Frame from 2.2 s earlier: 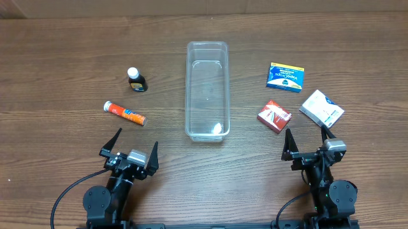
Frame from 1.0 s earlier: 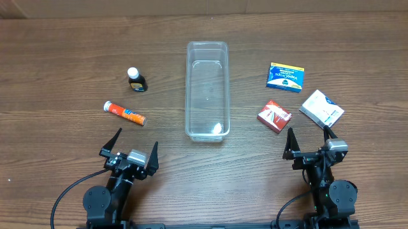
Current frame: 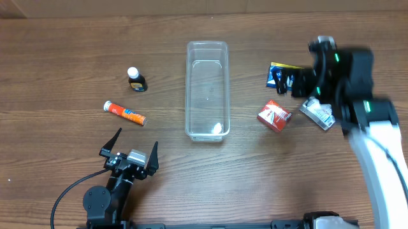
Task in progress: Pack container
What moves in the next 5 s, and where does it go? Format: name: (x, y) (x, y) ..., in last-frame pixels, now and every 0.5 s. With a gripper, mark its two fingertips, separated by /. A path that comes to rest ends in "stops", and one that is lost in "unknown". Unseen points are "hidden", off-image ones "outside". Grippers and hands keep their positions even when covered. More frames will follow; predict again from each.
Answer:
blue VapoDrops box: (286, 77) (286, 77) (286, 77) (286, 77) (286, 77) (285, 76) (285, 73) (289, 77) (283, 70) (244, 61) (209, 68)
robot's right gripper: (272, 70)/(303, 70) (277, 57)/(306, 61) (269, 68)/(292, 84) (284, 52)/(303, 77) (280, 64)/(295, 88) (276, 67)/(288, 91) (278, 61)/(287, 85) (285, 69)/(297, 85) (283, 57)/(301, 67) (218, 61)/(240, 58) (196, 65)/(218, 65)

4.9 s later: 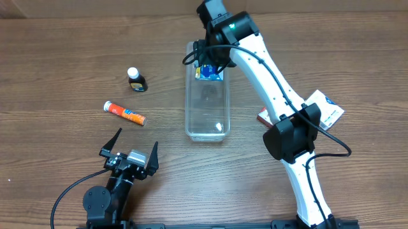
robot's right gripper: (198, 62)/(220, 62) (194, 63)/(215, 62) (197, 72)/(220, 70) (201, 71)/(219, 69) (221, 62)/(241, 63) (244, 72)/(263, 75) (277, 65)/(296, 74) (316, 67)/(343, 81) (329, 93)/(352, 115) (311, 101)/(335, 120) (311, 101)/(335, 121)

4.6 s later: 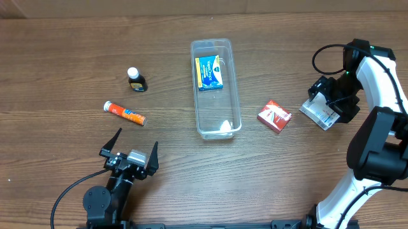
white box: (322, 109) (322, 109) (322, 109) (321, 111) (316, 101) (317, 99) (317, 99) (316, 98) (316, 102) (314, 109) (319, 103)
robot's right gripper: (311, 101)/(335, 121) (311, 101)/(335, 121) (311, 99)/(335, 118) (314, 98)/(340, 114) (307, 96)/(334, 108) (315, 85)/(343, 98) (306, 82)/(318, 109) (315, 78)/(321, 105) (312, 88)/(319, 114) (309, 100)/(319, 118) (311, 97)/(327, 112)

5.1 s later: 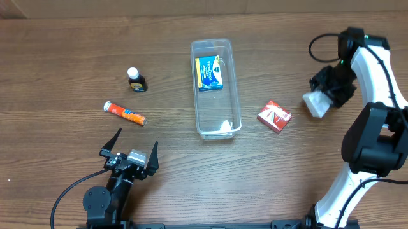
white box: (319, 102) (254, 62) (231, 66) (216, 68) (217, 67) (217, 66) (213, 67) (209, 68) stops
robot's right gripper: (313, 91)/(329, 105) (241, 56)/(263, 57) (210, 56)/(232, 55) (204, 63)/(231, 61) (204, 61)/(229, 60) (201, 64)/(225, 62) (188, 69)/(211, 66) (176, 74)/(200, 69) (266, 46)/(295, 62) (289, 91)/(321, 104) (271, 109)/(299, 108)

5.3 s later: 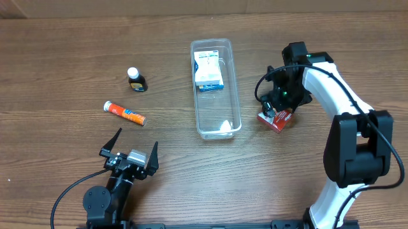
red box: (275, 116) (277, 116) (279, 116) (268, 106) (237, 84) (212, 63) (214, 60) (215, 61) (215, 61) hidden hidden
robot's right gripper: (265, 115)/(290, 105) (262, 118)/(287, 110) (261, 117)/(289, 119) (272, 115)/(290, 115) (226, 46)/(247, 45) (200, 56)/(220, 53) (203, 55)/(225, 52) (190, 66)/(211, 63) (187, 64)/(208, 62) (184, 68)/(205, 65) (181, 71)/(201, 68)

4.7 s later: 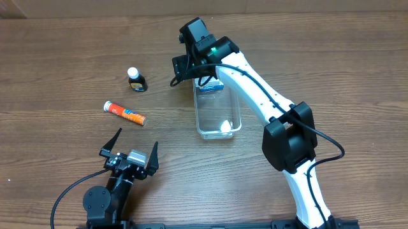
blue VapoDrops box: (210, 74) (210, 74) (210, 74) (210, 74) (209, 74) (208, 74) (208, 74) (197, 75) (190, 73) (184, 72) (184, 72)
white box: (207, 68) (207, 68) (207, 68) (207, 68) (206, 69) (205, 69) (205, 69) (194, 70) (186, 68) (180, 67) (180, 67)
red box: hidden hidden (214, 59) (212, 60) (207, 61) (204, 62) (203, 62) (192, 62) (184, 61) (178, 60) (178, 60)
clear plastic container: (215, 89) (215, 89) (215, 89) (215, 89) (215, 89) (214, 89) (214, 89) (194, 90) (187, 89) (182, 88) (182, 88)
robot's right gripper: (176, 73)/(197, 69) (184, 62)/(205, 59) (212, 47)/(233, 45) (208, 54)/(229, 52) (195, 68)/(215, 64) (213, 40)/(244, 38) (258, 78)/(278, 82) (222, 95)/(242, 94) (214, 73)/(233, 71) (208, 63)/(226, 60) (256, 43)/(283, 47)

